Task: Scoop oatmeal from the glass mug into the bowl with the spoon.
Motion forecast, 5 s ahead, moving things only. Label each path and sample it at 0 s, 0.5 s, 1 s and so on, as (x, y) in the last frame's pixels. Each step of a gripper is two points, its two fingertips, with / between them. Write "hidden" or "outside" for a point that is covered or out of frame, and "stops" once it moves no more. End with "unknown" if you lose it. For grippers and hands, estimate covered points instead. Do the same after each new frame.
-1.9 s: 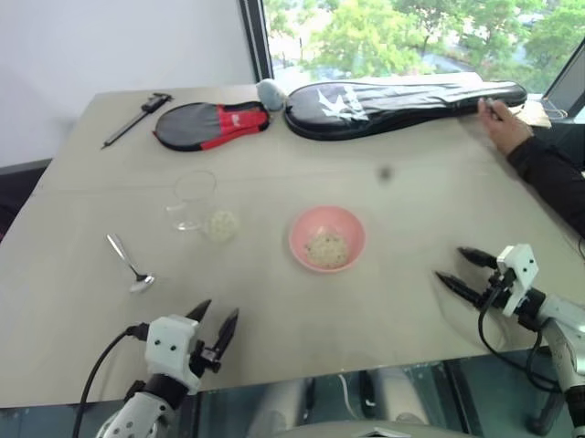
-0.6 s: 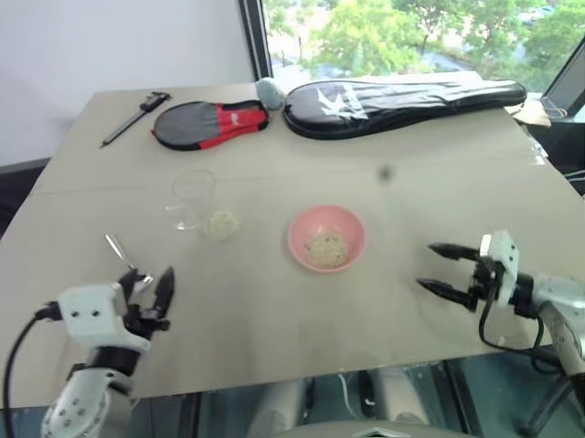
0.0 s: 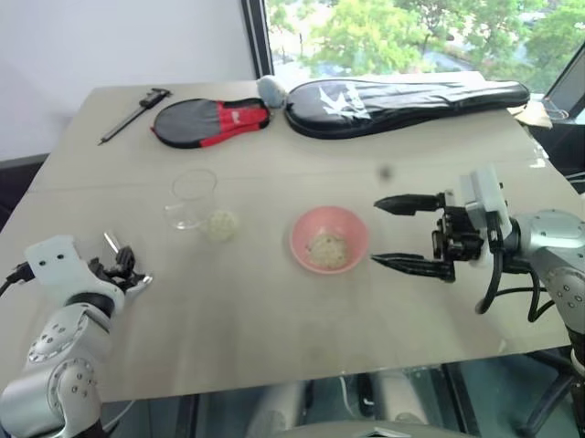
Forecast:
metal spoon: (130, 266) (130, 266) (122, 266) (143, 188) (254, 191) (322, 229) (325, 232) (324, 231) (334, 198) (352, 175) (352, 171)
left gripper: (97, 259)/(127, 247) (118, 269)/(142, 259) (117, 269)/(129, 264) (139, 198)/(149, 196) (247, 200)/(255, 202) (316, 234)/(320, 240) (322, 236)/(326, 241) (321, 235)/(325, 241) (253, 231)/(272, 243) (135, 229)/(168, 234) (143, 214)/(168, 216)
right gripper: (370, 257)/(373, 204) (367, 257)/(370, 203) (365, 252)/(370, 198) (362, 221)/(370, 176) (345, 193)/(356, 163) (330, 189)/(339, 172) (324, 192)/(330, 180) (324, 187)/(327, 182) (346, 153)/(350, 149) (371, 135)/(376, 130) (372, 130)/(377, 126)

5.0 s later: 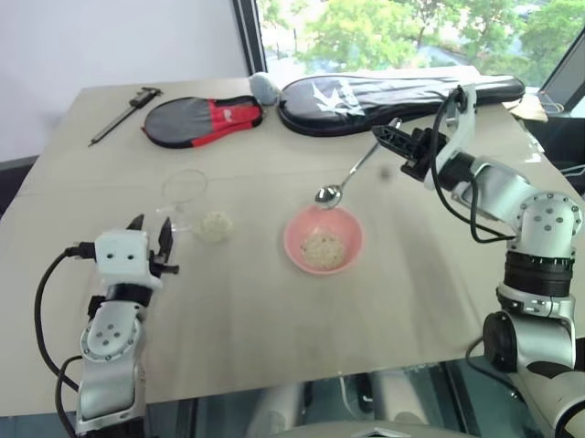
metal spoon: (352, 171) (354, 167) (322, 124) (309, 155) (296, 190) (303, 167) (316, 161) (328, 157) (334, 154) (346, 145) (348, 163)
glass mug: (200, 206) (195, 217) (233, 207) (277, 196) (288, 195) (288, 195) (291, 193) (292, 193) (293, 194) (289, 196) (275, 198)
portion of oatmeal: (216, 225) (210, 242) (243, 230) (276, 220) (284, 217) (288, 197) (294, 191) (296, 187) (297, 183) (311, 171) (319, 187)
left gripper: (143, 214)/(168, 216) (153, 205)/(163, 208) (202, 187)/(209, 192) (250, 169)/(255, 176) (267, 163)/(271, 170) (267, 164)/(271, 171) (266, 163)/(270, 170) (266, 165)/(270, 172) (265, 168)/(270, 174) (260, 171)/(263, 177) (247, 177)/(251, 183)
right gripper: (372, 130)/(377, 126) (374, 127)/(378, 122) (342, 72)/(348, 67) (313, 113)/(318, 108) (288, 162)/(294, 156) (307, 130)/(313, 125) (325, 120)/(331, 115) (344, 121)/(349, 116) (354, 120)/(359, 115) (372, 109)/(377, 105) (379, 123)/(385, 119)

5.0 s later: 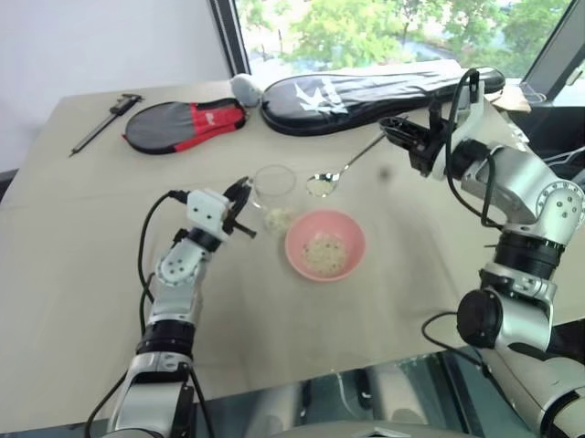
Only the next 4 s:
metal spoon: (348, 163) (343, 155) (337, 148) (320, 150) (298, 186) (290, 201) (291, 201) stops
portion of oatmeal: (319, 187) (323, 216) (327, 244) (328, 250) (328, 250) (328, 250) (330, 252) stops
left gripper: (247, 177)/(251, 183) (247, 179)/(252, 185) (248, 180)/(252, 187) (249, 182)/(253, 188) (250, 183)/(254, 190) (247, 182)/(257, 193) (237, 187)/(258, 201) (222, 221)/(250, 237) (217, 284)/(254, 304)
right gripper: (379, 123)/(385, 119) (364, 112)/(370, 107) (349, 101)/(356, 96) (329, 96)/(341, 90) (293, 132)/(314, 125) (290, 135)/(313, 128) (311, 136)/(332, 130) (371, 183)/(390, 170) (424, 274)/(445, 247)

